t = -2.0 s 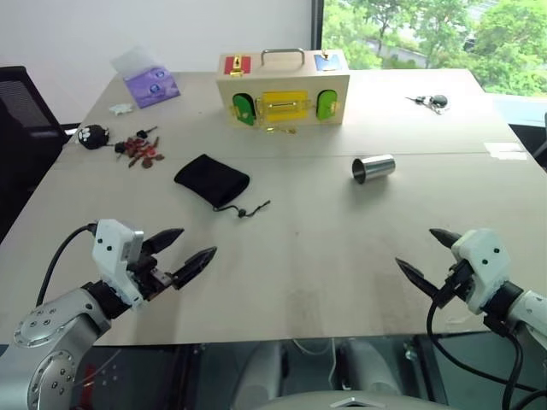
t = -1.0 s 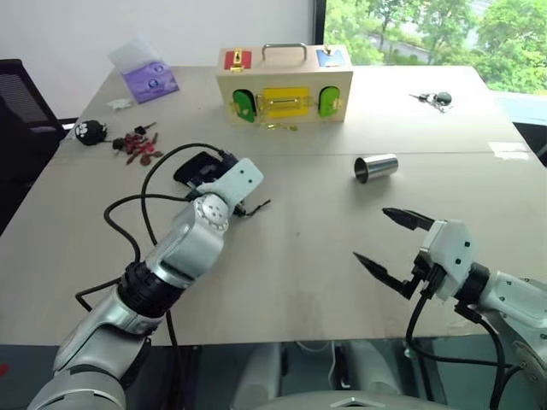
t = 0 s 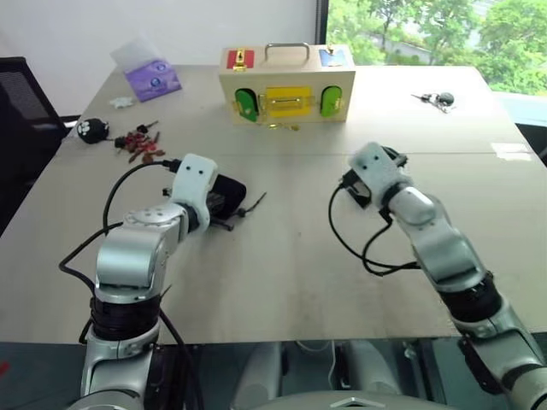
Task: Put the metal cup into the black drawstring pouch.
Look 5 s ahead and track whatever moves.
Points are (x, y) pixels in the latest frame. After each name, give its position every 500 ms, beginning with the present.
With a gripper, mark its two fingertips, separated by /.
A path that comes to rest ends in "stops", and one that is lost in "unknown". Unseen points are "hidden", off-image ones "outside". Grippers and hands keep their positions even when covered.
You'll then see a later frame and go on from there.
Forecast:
black drawstring pouch: (214, 190) (212, 196) (229, 194) (243, 200) (252, 206) (252, 204) (251, 203) (250, 205) (246, 196) (255, 199) (246, 173)
metal cup: hidden hidden hidden (335, 204) (283, 225) hidden hidden hidden hidden (266, 204) (256, 178)
left gripper: (206, 188)/(214, 193) (207, 195)/(214, 200) (236, 196)/(238, 200) (250, 200)/(251, 205) (261, 209)/(262, 214) (269, 206)/(270, 211) (271, 203)/(273, 208) (268, 201)/(270, 206) (268, 191)/(270, 196) (258, 185)/(261, 190) (250, 157)/(253, 163)
right gripper: (383, 159)/(356, 169) (381, 164)/(367, 170) (393, 177)/(385, 181) (341, 196)/(336, 203) (296, 214)/(291, 221) (274, 210)/(271, 216) (262, 206)/(259, 212) (259, 205)/(256, 211) (259, 193)/(256, 200) (303, 176)/(277, 203) (287, 217)/(266, 239)

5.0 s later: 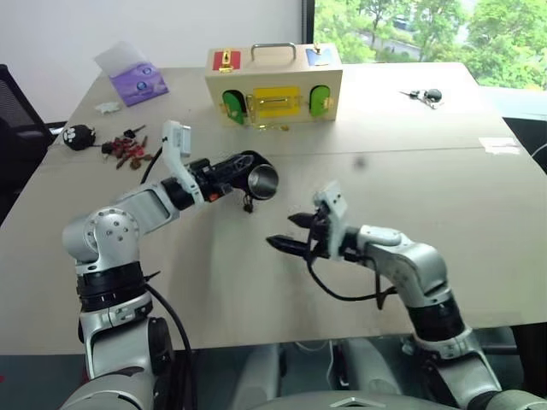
black drawstring pouch: (246, 173) (251, 154) (251, 147) (248, 149) (245, 151) (249, 170) (241, 152) (244, 147) (246, 149) (248, 153) (247, 159)
metal cup: (256, 178) (262, 158) (262, 151) (259, 153) (256, 155) (259, 173) (251, 155) (254, 149) (256, 152) (258, 156) (257, 161)
left gripper: (250, 157)/(253, 163) (255, 135)/(257, 141) (253, 127)/(256, 133) (250, 129)/(252, 135) (246, 131)/(249, 137) (250, 152)/(252, 158) (239, 132)/(242, 138) (243, 126)/(245, 132) (245, 128)/(247, 134) (248, 132)/(250, 138) (246, 139)/(249, 146)
right gripper: (287, 217)/(266, 239) (265, 199)/(243, 227) (275, 185)/(262, 196) (266, 193)/(253, 208) (256, 201)/(243, 220) (259, 204)/(245, 220) (263, 198)/(248, 216) (268, 194)/(252, 210) (259, 196)/(254, 203) (254, 196)/(247, 206) (271, 192)/(269, 195)

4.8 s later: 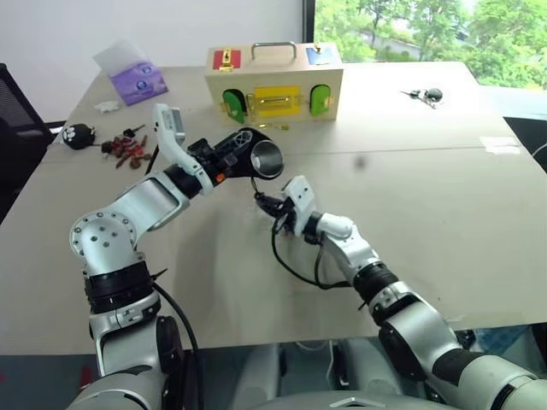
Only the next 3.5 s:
black drawstring pouch: (250, 154) (244, 166) (274, 178) (285, 182) (296, 187) (308, 201) (309, 209) (309, 214)
metal cup: (260, 157) (254, 167) hidden hidden hidden hidden hidden hidden
left gripper: (250, 133)/(252, 139) (241, 149)/(244, 155) (262, 167)/(281, 171) (279, 162)/(293, 166) (295, 157)/(305, 162) (309, 157)/(315, 162) (278, 169)/(297, 181) (248, 180)/(275, 197)
right gripper: (257, 196)/(256, 200) (291, 185)/(290, 189) (332, 100)/(330, 105) (359, 79)/(357, 84) (386, 58)/(384, 63) (412, 52)/(409, 56) (417, 126)/(398, 140) (421, 176)/(389, 200)

